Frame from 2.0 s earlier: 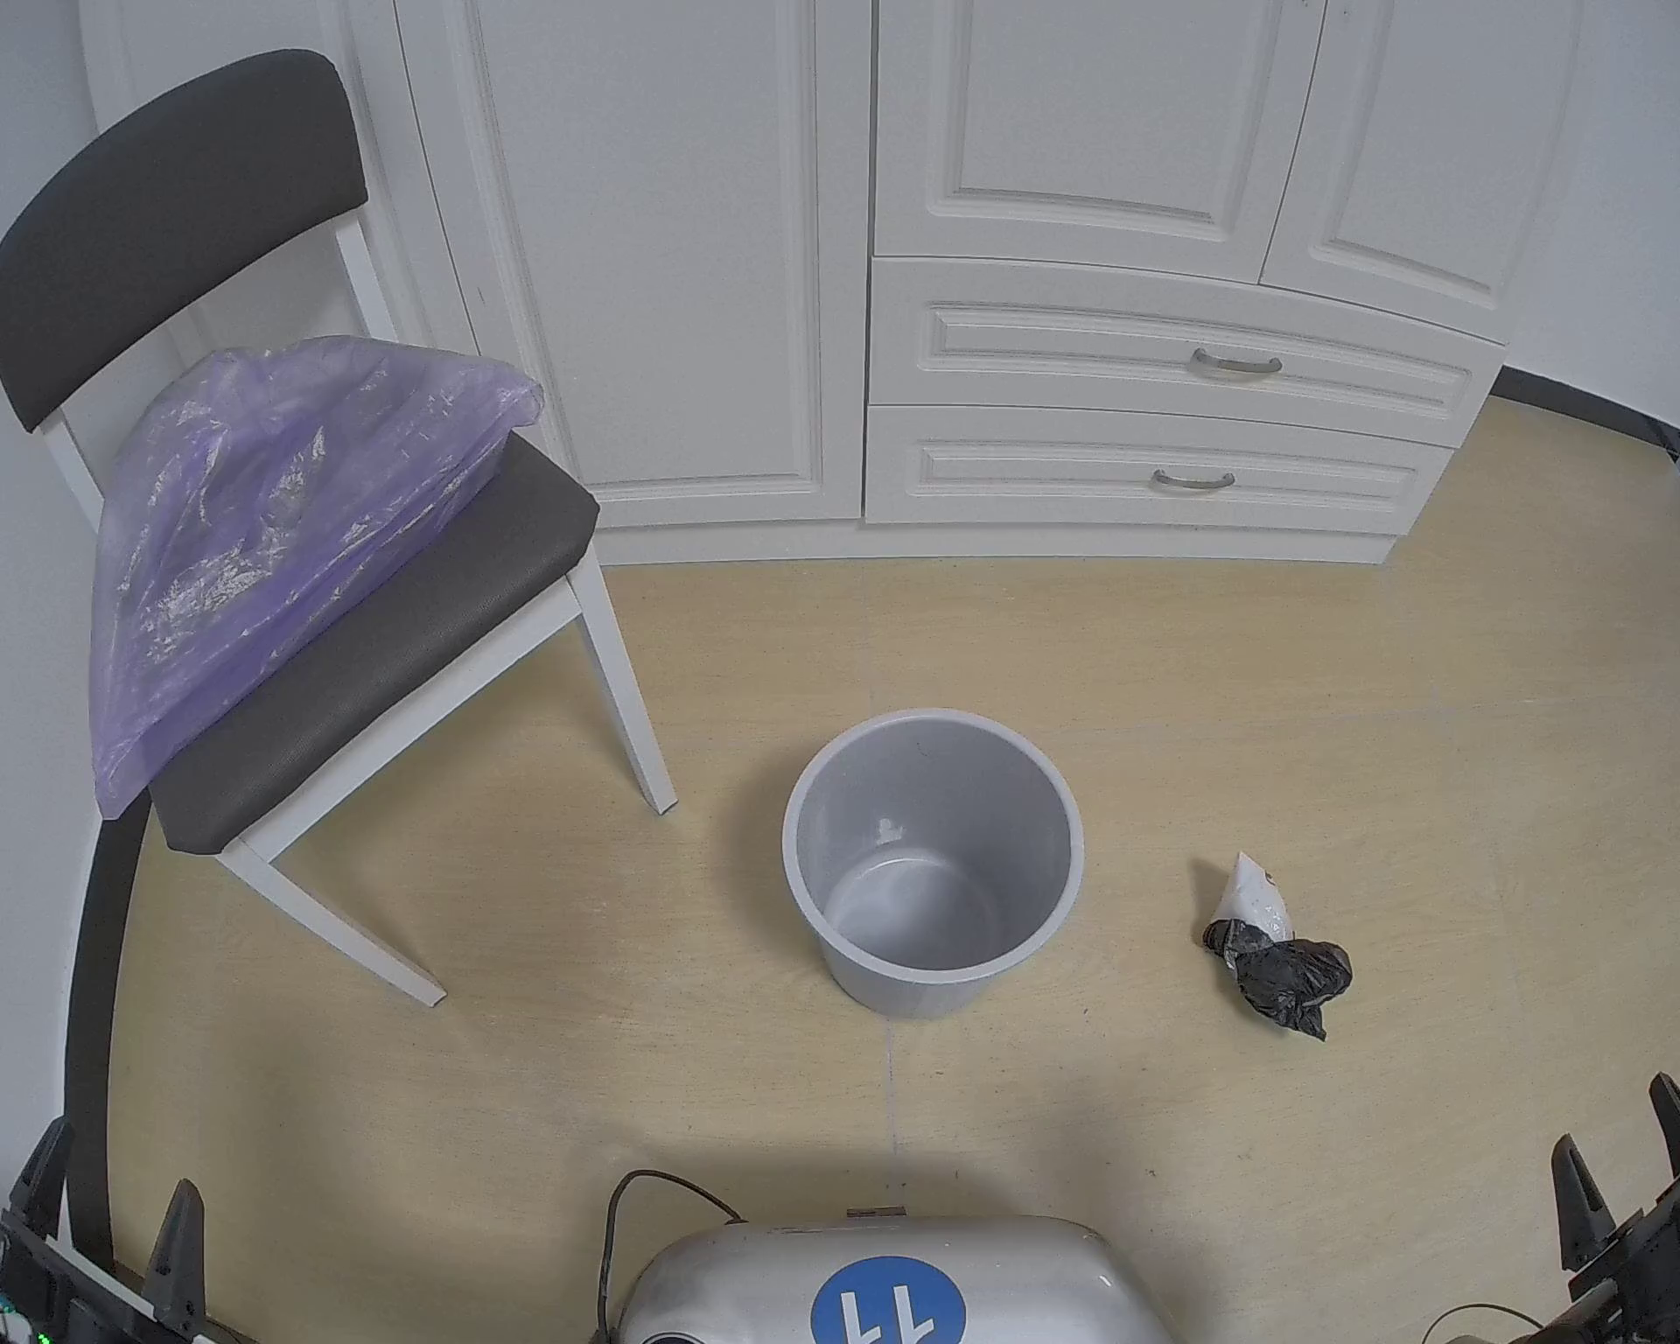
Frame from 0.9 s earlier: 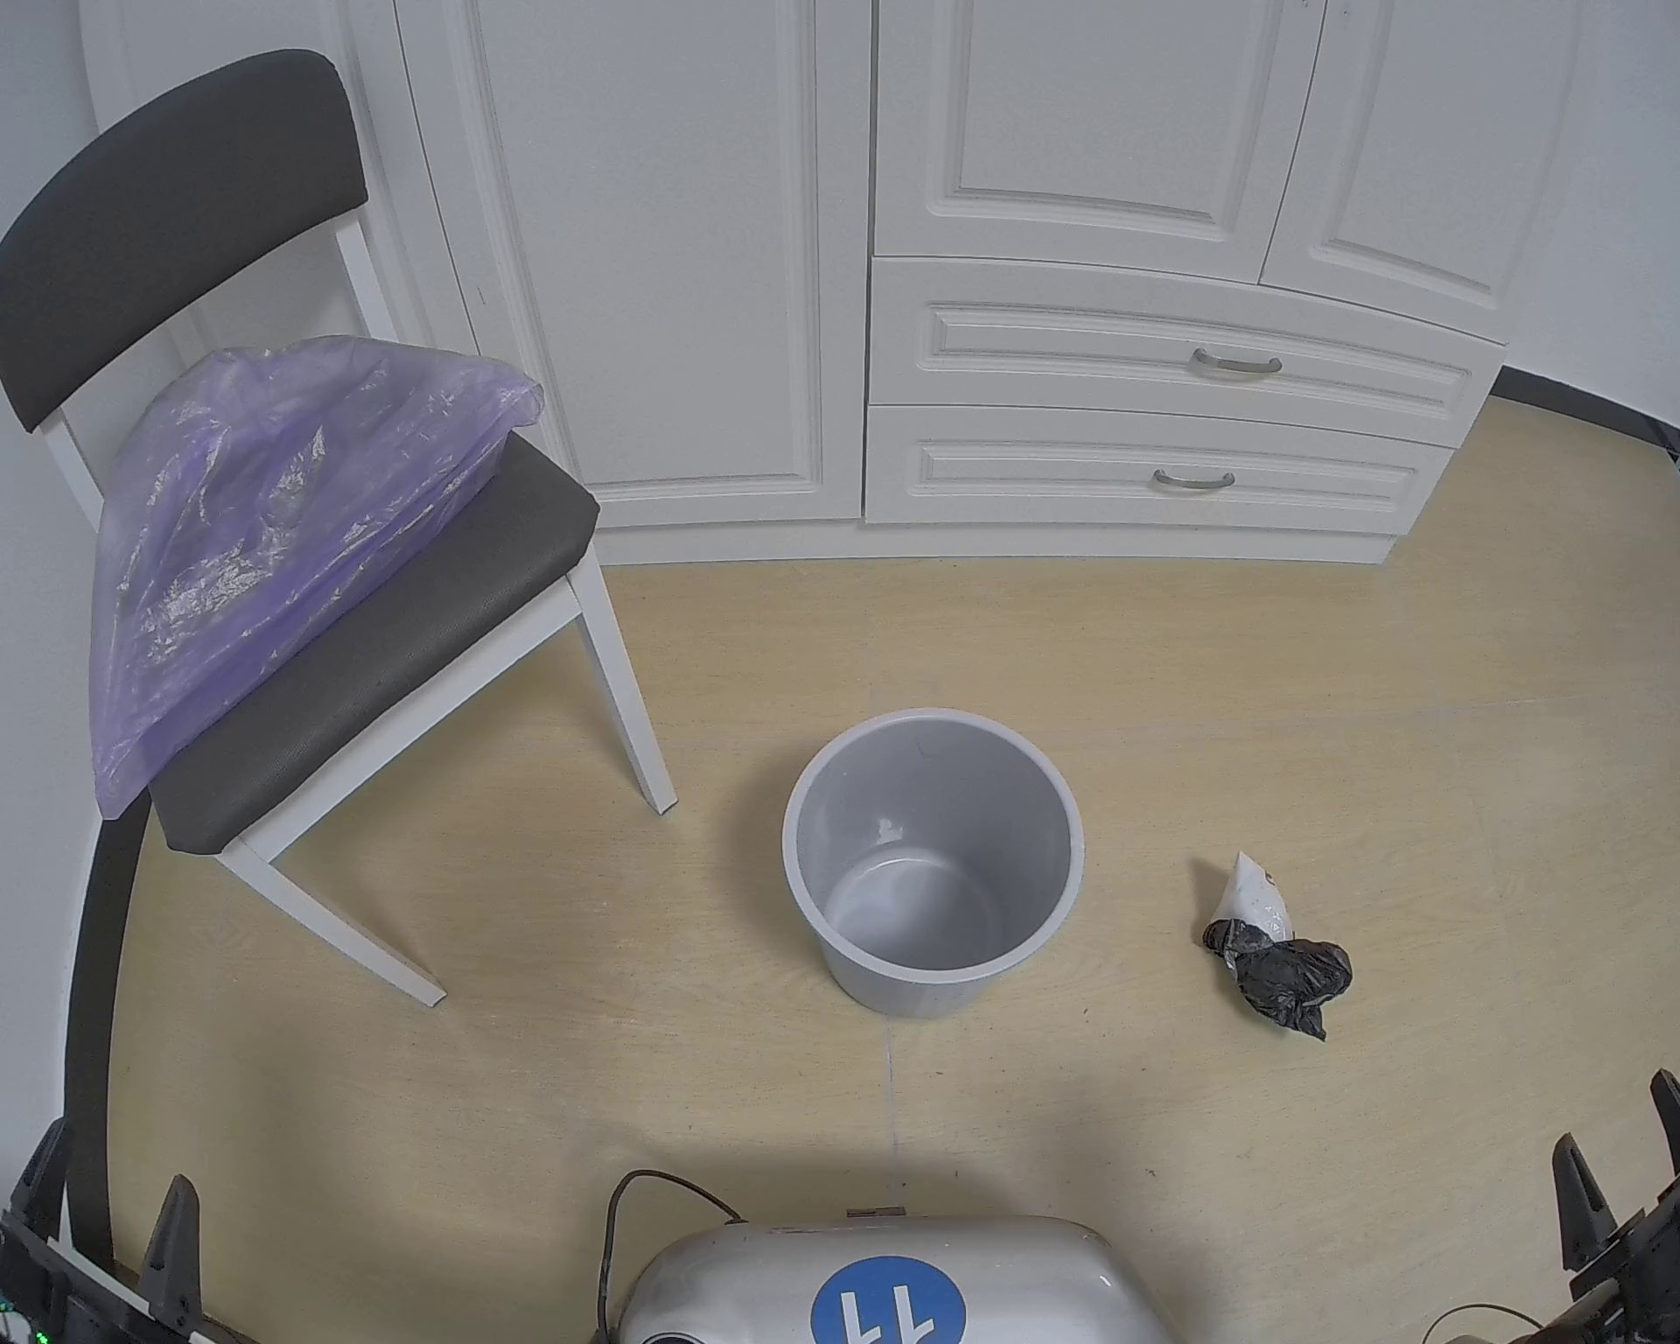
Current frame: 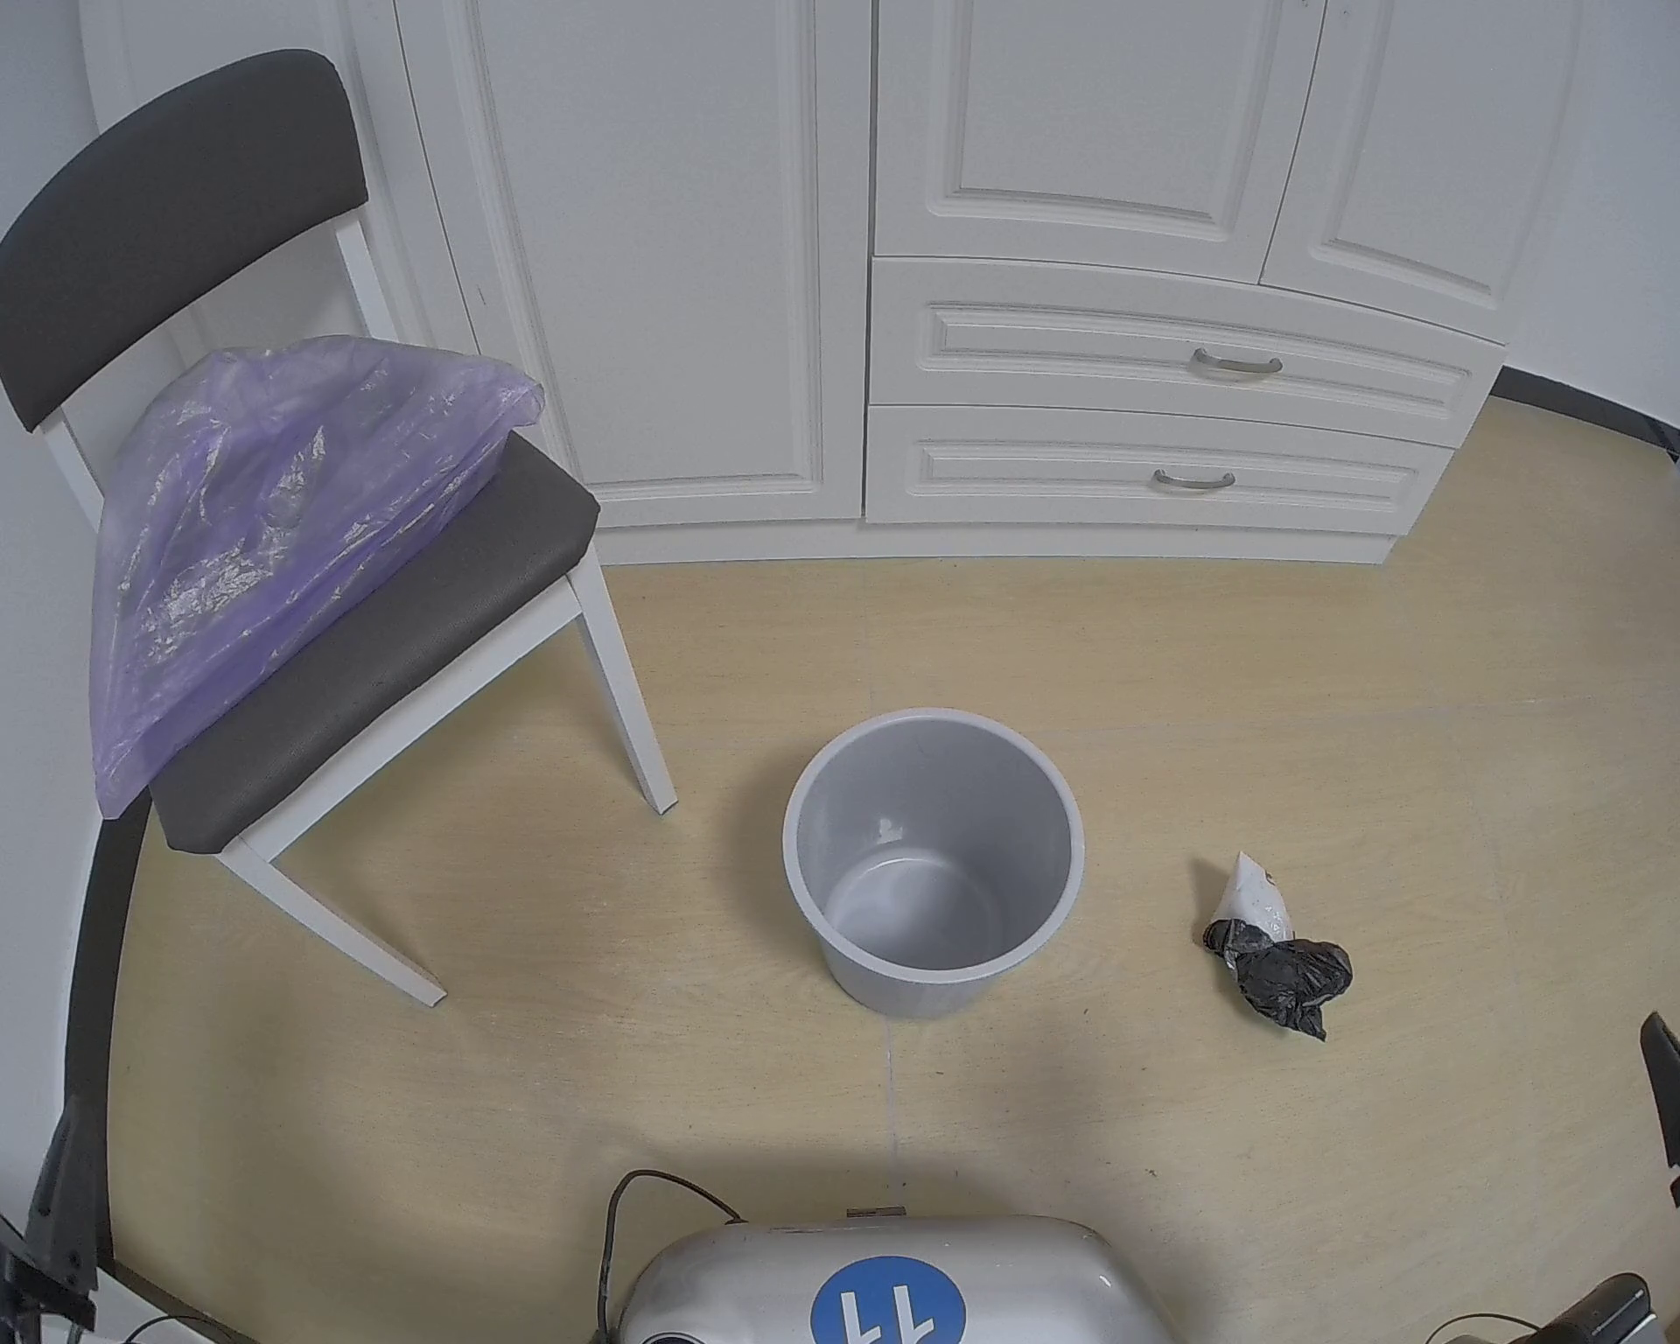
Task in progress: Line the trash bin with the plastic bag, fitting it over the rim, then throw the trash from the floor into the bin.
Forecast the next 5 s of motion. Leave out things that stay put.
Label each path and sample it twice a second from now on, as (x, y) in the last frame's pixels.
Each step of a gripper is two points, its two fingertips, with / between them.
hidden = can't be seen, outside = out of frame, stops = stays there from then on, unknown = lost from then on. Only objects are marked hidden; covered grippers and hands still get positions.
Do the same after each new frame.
robot's left gripper: outside/(85, 1109) outside/(83, 804) outside/(58, 782) outside/(67, 847) (16, 804)/(106, 833) (30, 779)/(120, 794) (38, 774)/(126, 781) (40, 755)/(123, 741) (21, 712)/(98, 680) (51, 719)/(125, 685) (60, 723)/(121, 693)
robot's right gripper: (1651, 1021)/outside (1635, 738)/outside (1559, 705)/(1633, 731) (1513, 729)/(1591, 757) (1474, 719)/(1556, 756) (1461, 722)/(1545, 757) (1477, 700)/(1557, 745) (1495, 682)/(1572, 731) (1499, 675)/(1575, 725) stops

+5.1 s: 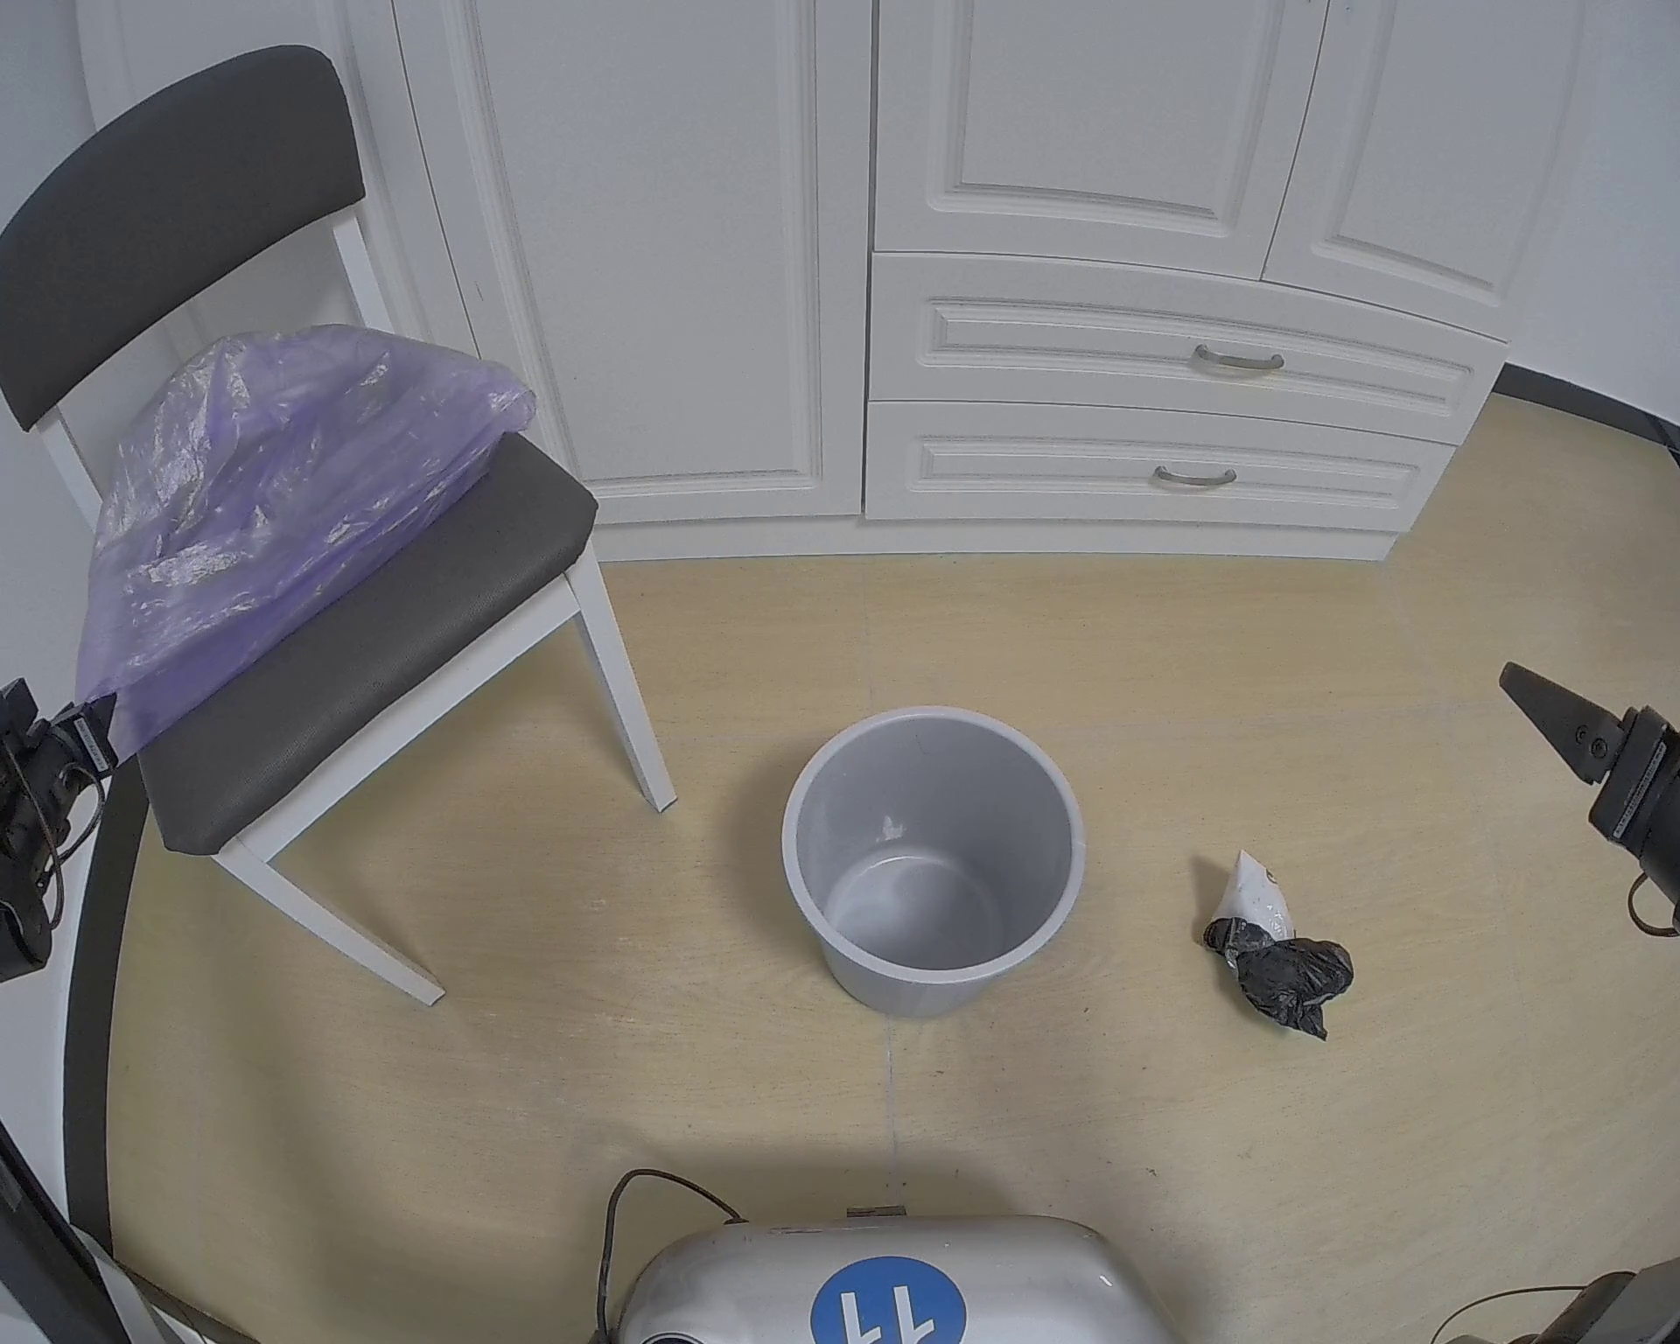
purple plastic bag: (276, 501) (278, 501) (357, 473) (430, 461) (497, 486) (582, 567) (683, 721) (785, 918) (869, 1009) (830, 1009) (762, 993)
robot's left gripper: (74, 717)/(109, 699) (105, 688)/(109, 687) (260, 598)/(265, 596) (404, 568)/(411, 568) (515, 532)/(525, 533) (601, 646)/(612, 651) (659, 795)/(670, 804) (731, 979)/(741, 991) (766, 1009)/(776, 1020) (718, 973)/(728, 982) (659, 934)/(669, 942)
robot's right gripper: (1509, 676)/(1578, 723) (1503, 697)/(1574, 738) (1456, 749)/(1536, 772) (1395, 792)/(1496, 793) (1273, 766)/(1388, 769) (1227, 781)/(1340, 788) (1215, 783)/(1326, 793) (1167, 844)/(1277, 838) (1112, 922)/(1221, 918) (1082, 1040)/(1196, 1009) (1056, 1087)/(1167, 1055)

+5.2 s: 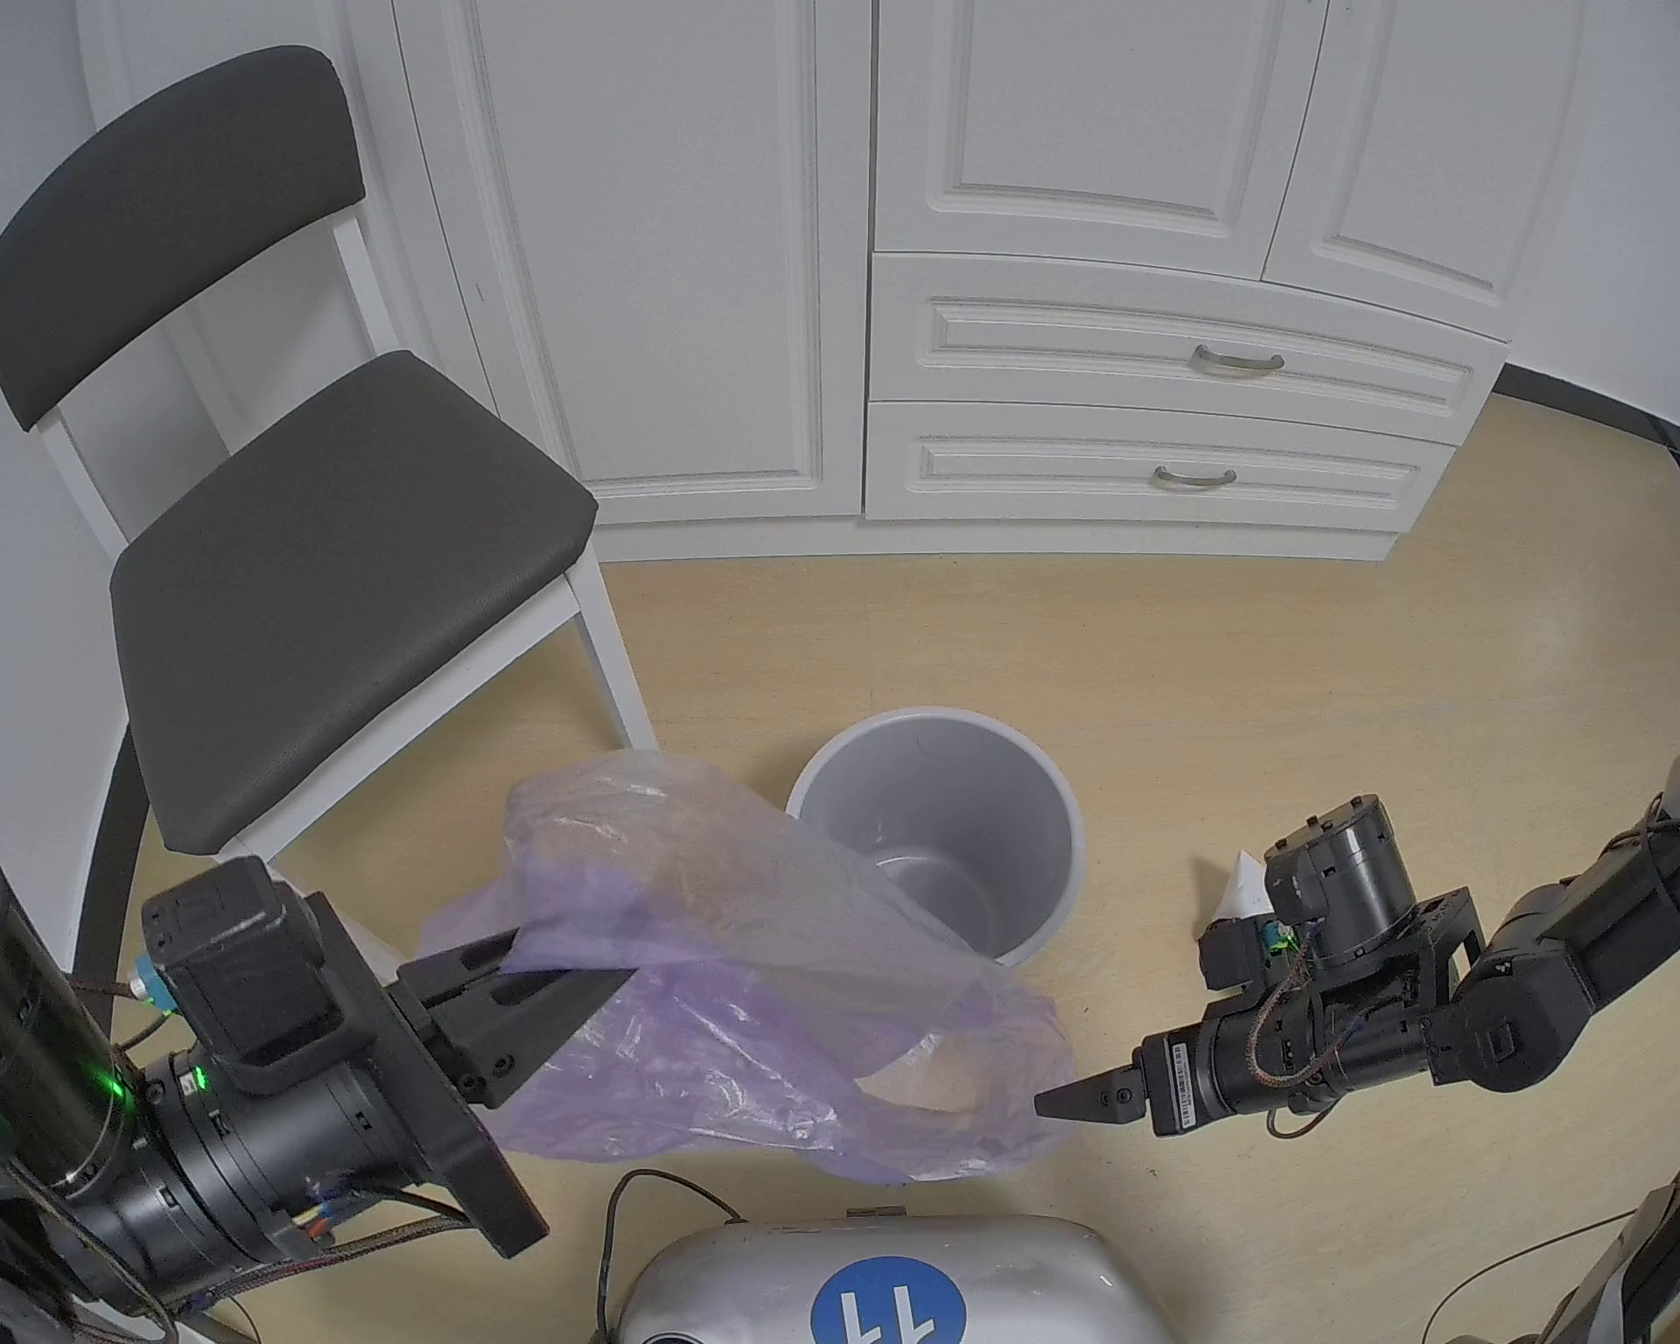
purple plastic bag: (735, 987) (735, 1007) (735, 1027) (756, 1020) (807, 970) (859, 920) (932, 879) (973, 866) (945, 885) (945, 905) (947, 883)
robot's left gripper: (637, 932)/(647, 940) (607, 976)/(618, 986) (550, 1033)/(559, 1045) (533, 1024)/(542, 1035) (557, 974)/(566, 981) (539, 921)/(548, 925) (620, 876)/(630, 878) (625, 860)/(634, 861) (589, 841)/(598, 842) (557, 845)/(566, 847) (562, 827)/(570, 829)
robot's right gripper: (1044, 1106)/(1153, 1074) (965, 1046)/(1070, 1036) (984, 976)/(1079, 989) (1023, 979)/(1049, 984) (1050, 936)/(1055, 937) (1126, 802)/(1131, 804) (1287, 724)/(1293, 724) (1353, 821)/(1358, 818) (1377, 883)/(1382, 879) (1384, 892)/(1389, 888) (1381, 876)/(1387, 872)

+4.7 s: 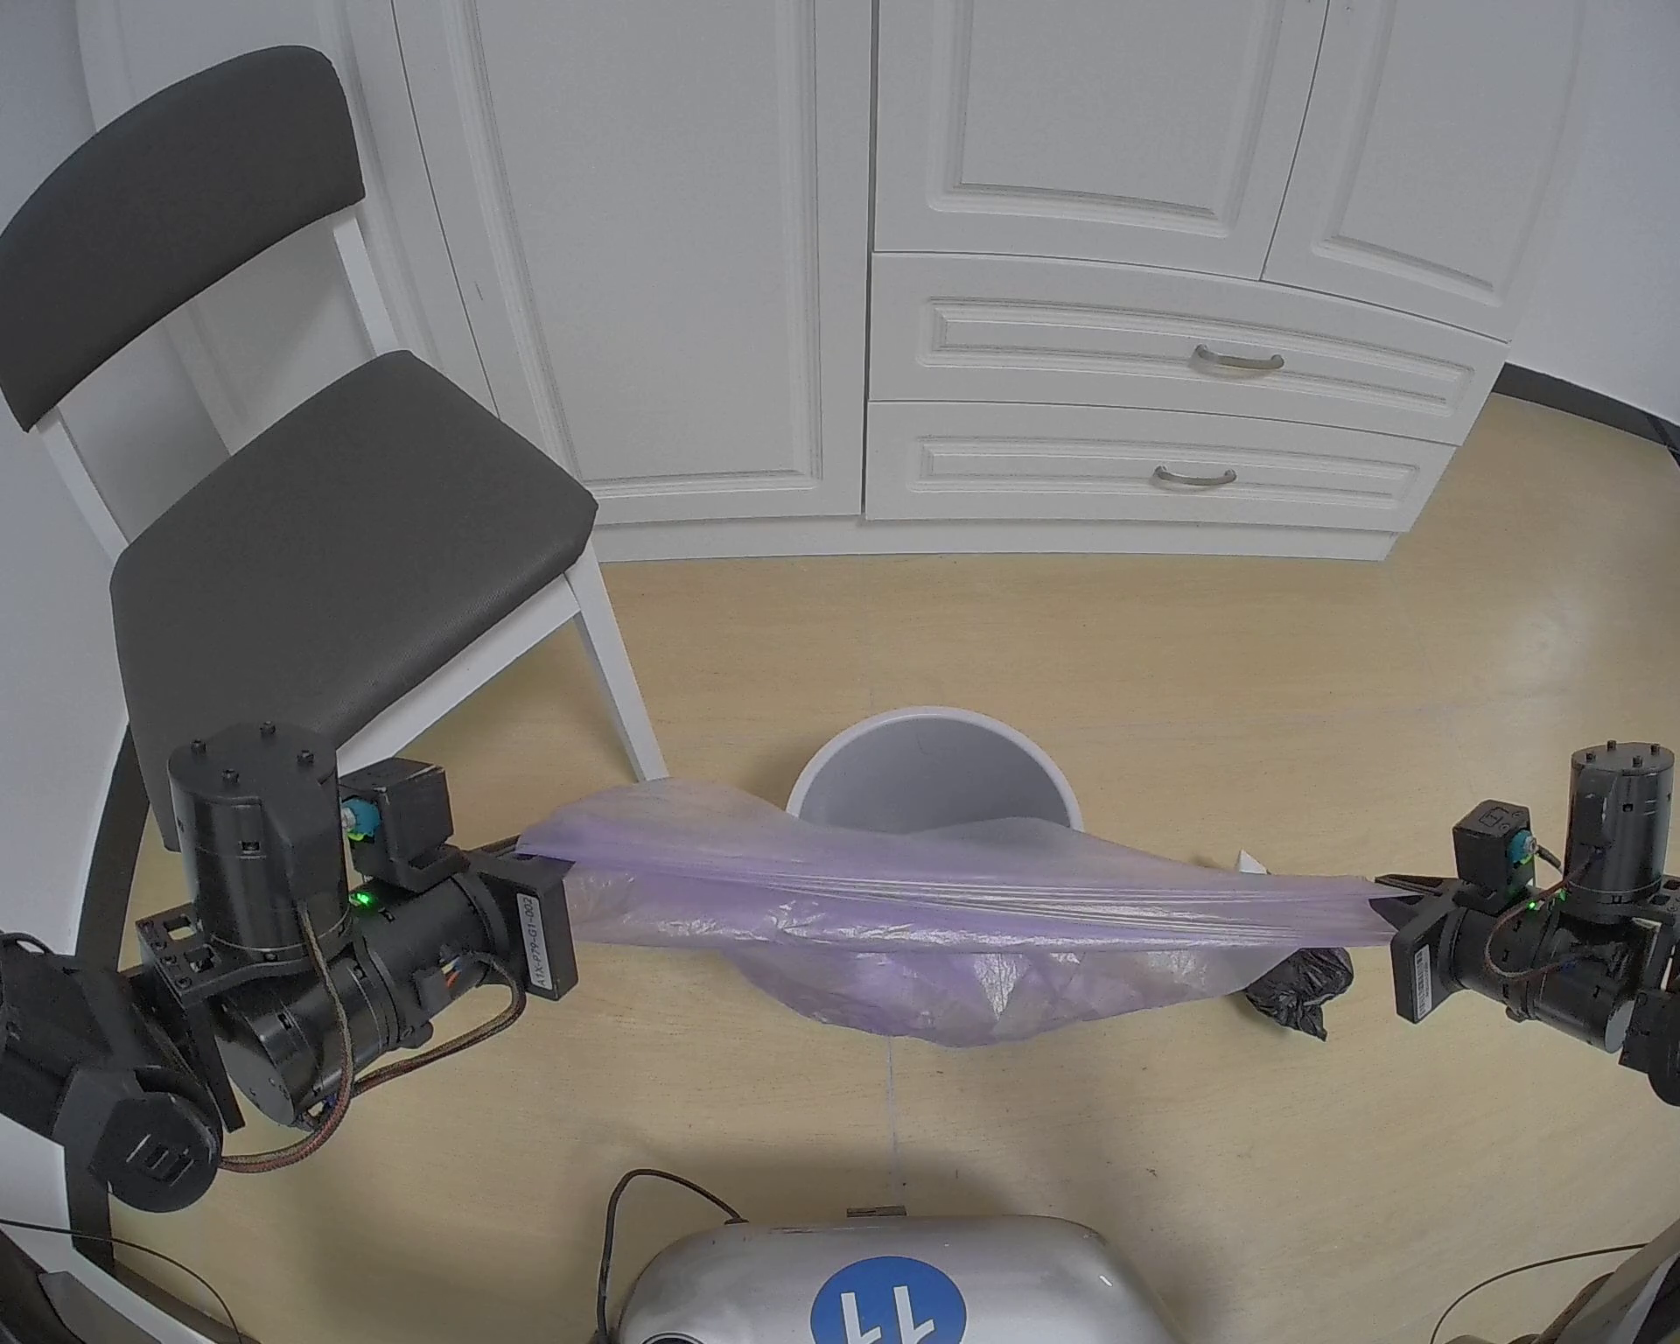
purple plastic bag: (945, 914) (949, 863) (950, 847) (936, 852) (932, 887) (939, 890) (945, 874) (944, 859) stops
robot's left gripper: (552, 841)/(561, 843) (593, 797)/(602, 800) (725, 787)/(735, 791) (843, 798)/(853, 801) (854, 837)/(863, 840) (838, 789)/(847, 790) (832, 736)/(841, 735) (837, 730)/(845, 727) (827, 713)/(833, 709) (809, 721)/(816, 718) (770, 723)/(777, 720)
robot's right gripper: (1386, 890)/(1391, 886) (1361, 823)/(1367, 819) (1172, 735)/(1179, 732) (1009, 797)/(1016, 795) (991, 806)/(998, 805) (1011, 790)/(1017, 790) (1034, 762)/(1039, 763) (1055, 760)/(1061, 761) (1064, 742)/(1069, 744) (1075, 748)/(1081, 750) (1119, 756)/(1125, 757)

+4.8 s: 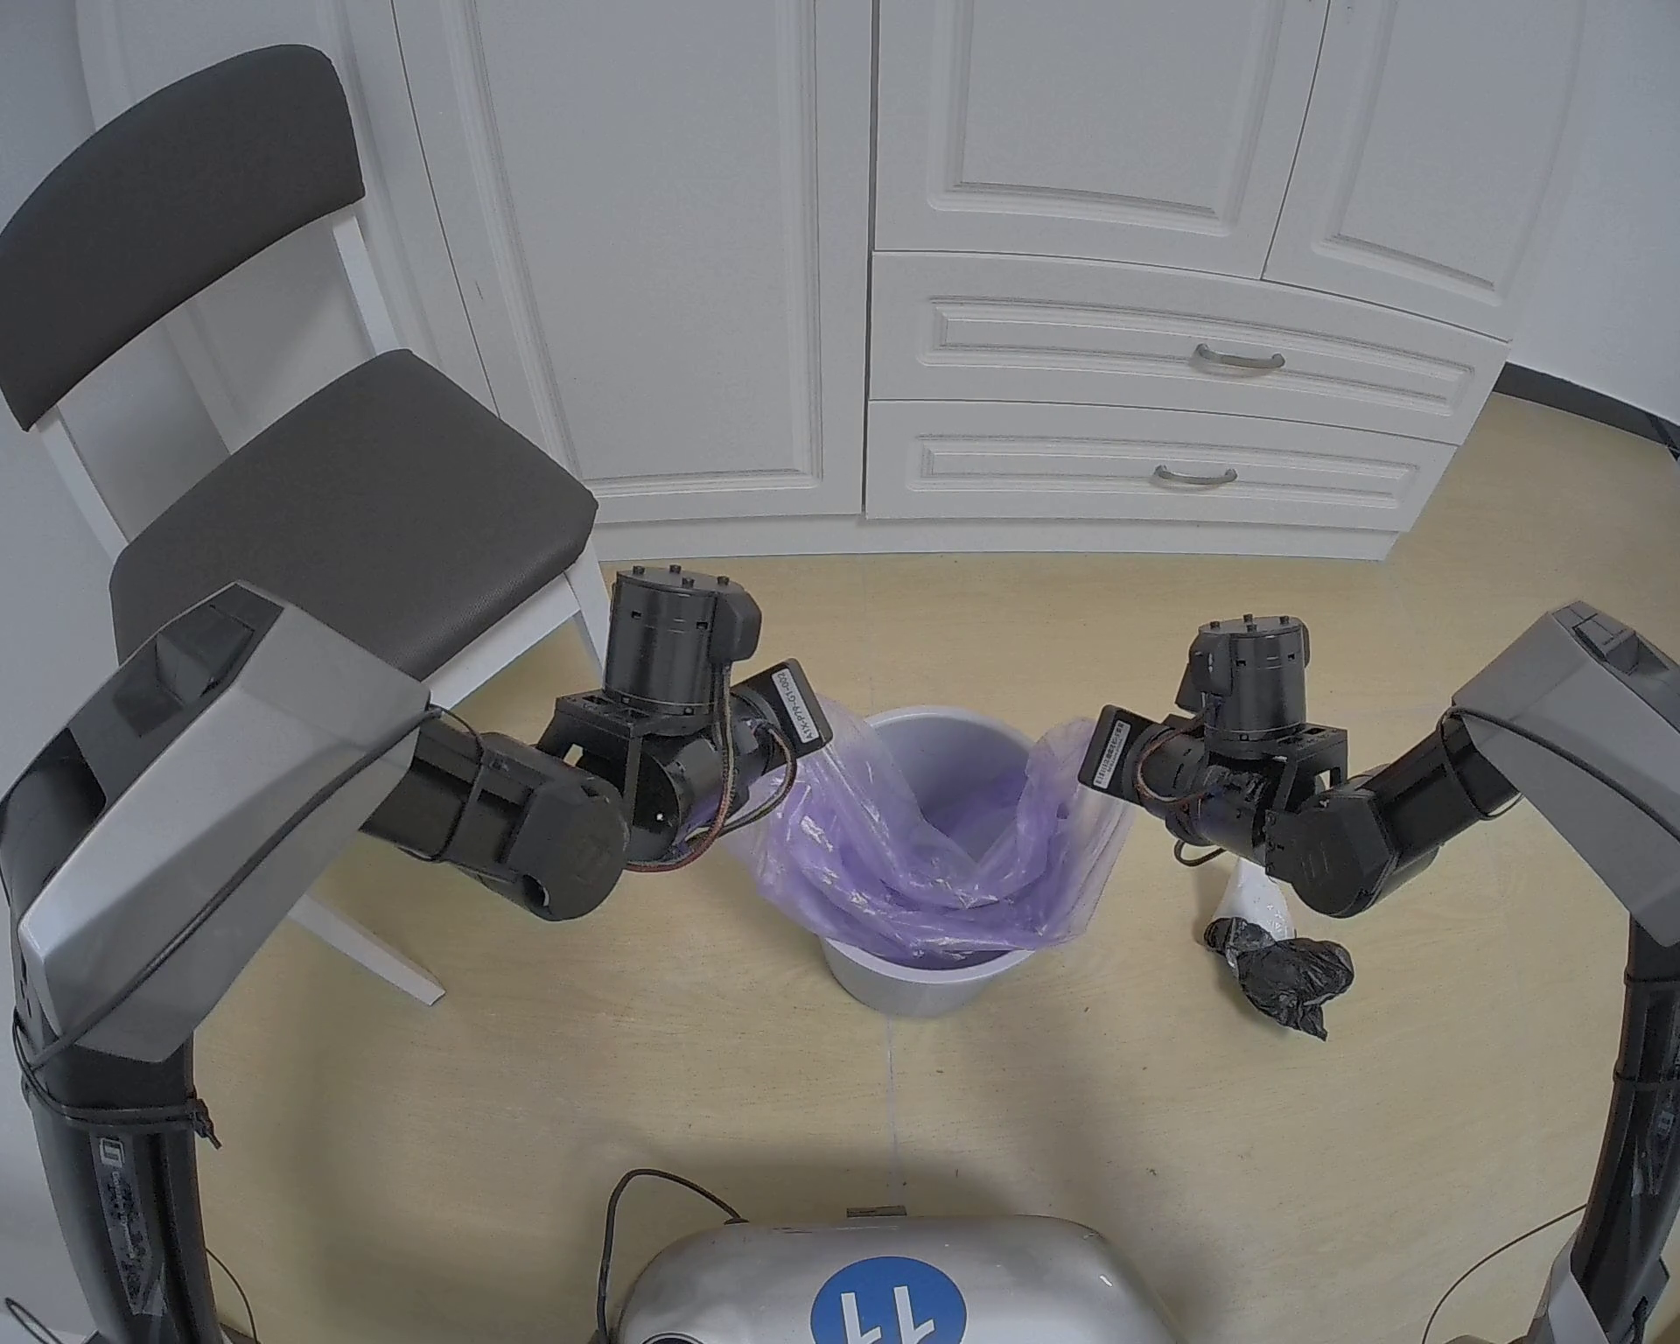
purple plastic bag: (932, 848) (942, 860) (949, 868) (946, 862) (954, 856) (986, 860) (1018, 864) (1029, 869) (1031, 873) (1001, 870) (985, 869)
robot's left gripper: (779, 717)/(786, 714) (768, 744)/(775, 741) (722, 814)/(729, 813) (673, 809)/(680, 809) (646, 822)/(654, 823) (718, 775)/(725, 774) (851, 756)/(857, 754) (933, 747)/(939, 745) (925, 788)/(930, 786) (881, 779)/(886, 777) (885, 774)/(891, 772)
robot's right gripper: (1095, 745)/(1100, 747) (1184, 797)/(1190, 796) (1237, 825)/(1242, 824) (1258, 849)/(1264, 847) (1270, 864)/(1275, 861) (1286, 847)/(1291, 844) (1316, 807)/(1321, 804) (1315, 796)/(1321, 794) (1257, 814)/(1263, 812) (1177, 782)/(1183, 781) (1209, 823)/(1215, 822)

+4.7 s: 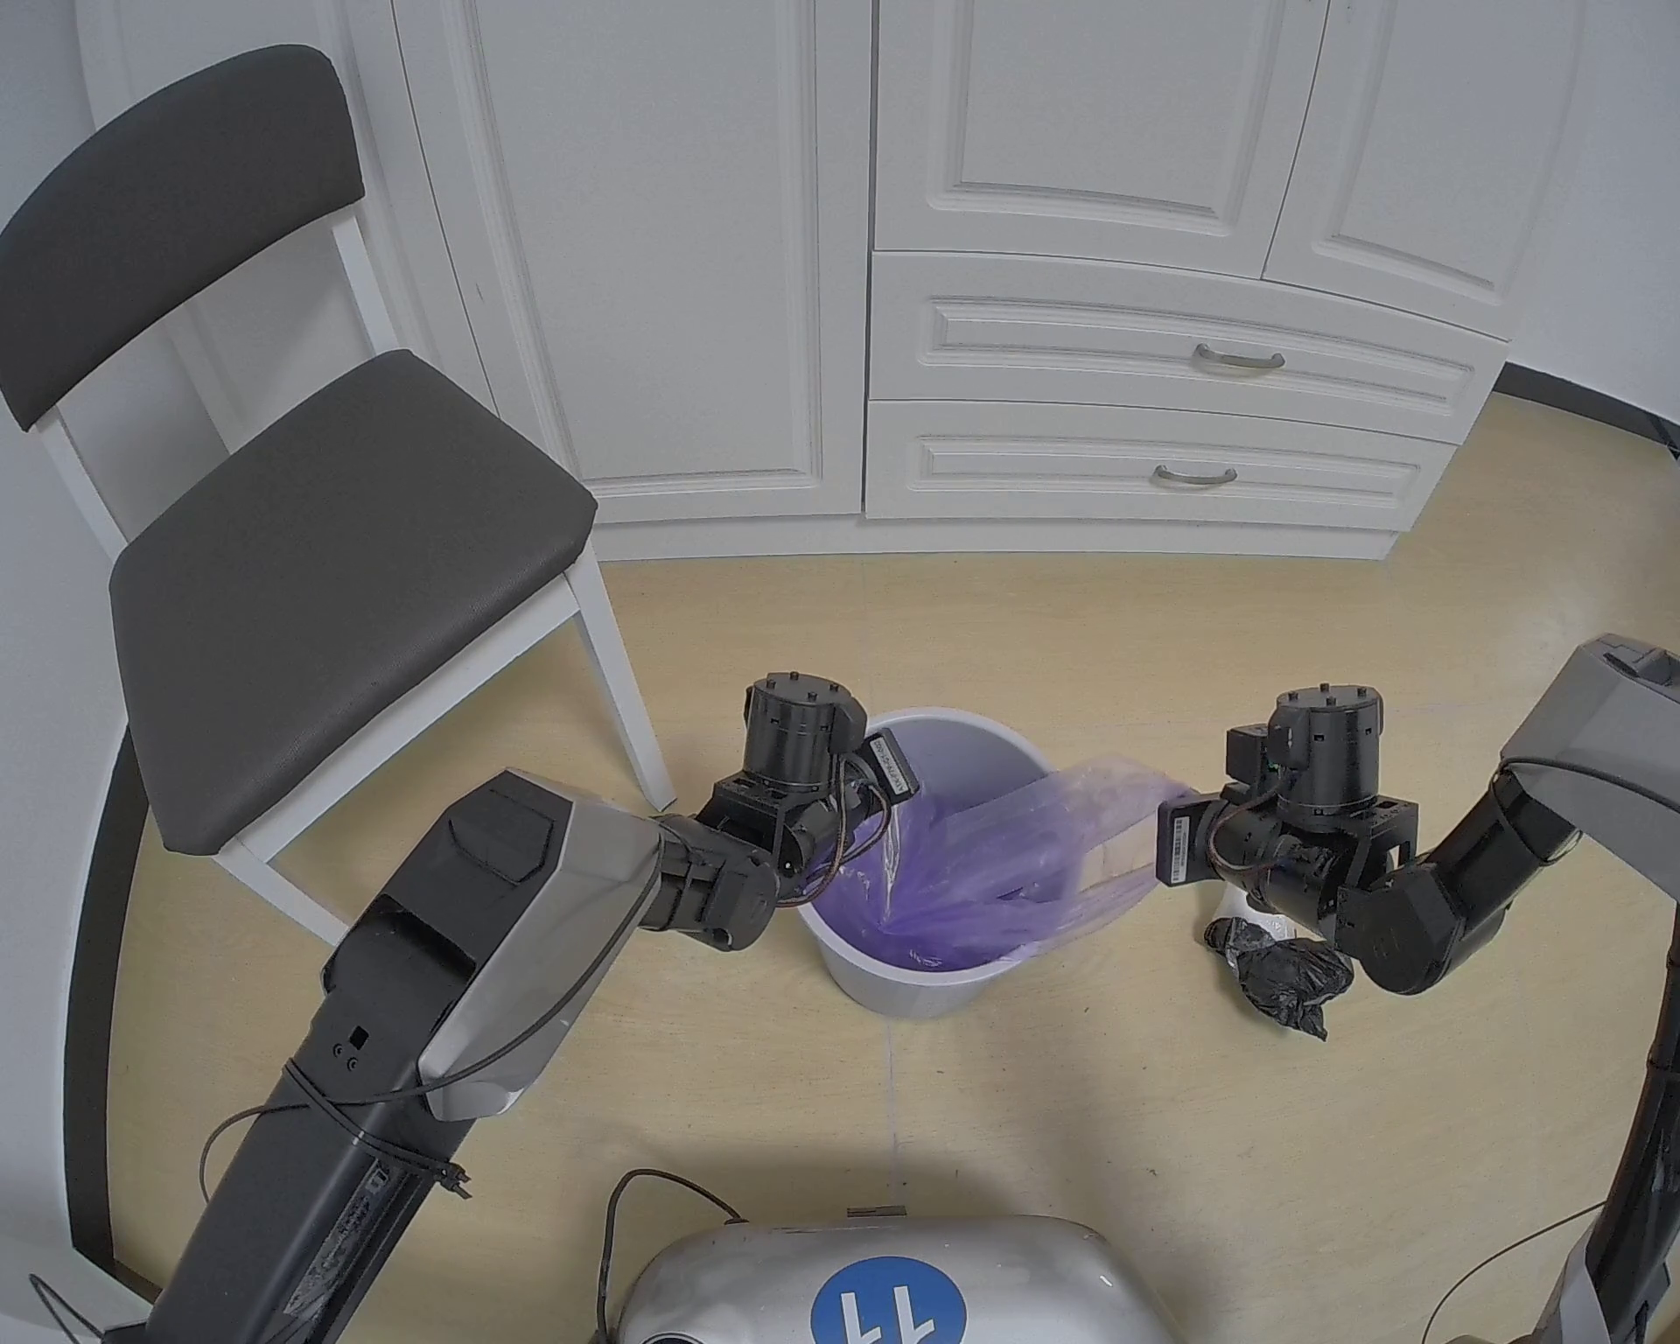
purple plastic bag: (990, 869) (983, 869) (975, 869) (978, 892) (977, 902) (974, 908) (953, 914) stops
robot's left gripper: (875, 764)/(880, 761) (881, 799)/(888, 798) (719, 822)/(726, 823) (673, 912)/(679, 914) (688, 956)/(694, 958) (723, 920)/(730, 921) (713, 902)/(720, 902) (716, 896)/(723, 897) (715, 904)/(722, 904) (706, 903)/(726, 905) (654, 893)/(774, 901)
robot's right gripper: (1170, 802)/(1176, 801) (1234, 822)/(1239, 821) (1275, 860)/(1280, 857) (1294, 912)/(1299, 908) (1300, 958)/(1305, 954) (1244, 962)/(1249, 959) (1203, 981)/(1208, 978) (1170, 1014)/(1257, 950) (1172, 988)/(1253, 918) (1134, 931)/(1235, 861) (1063, 935)/(1173, 859)

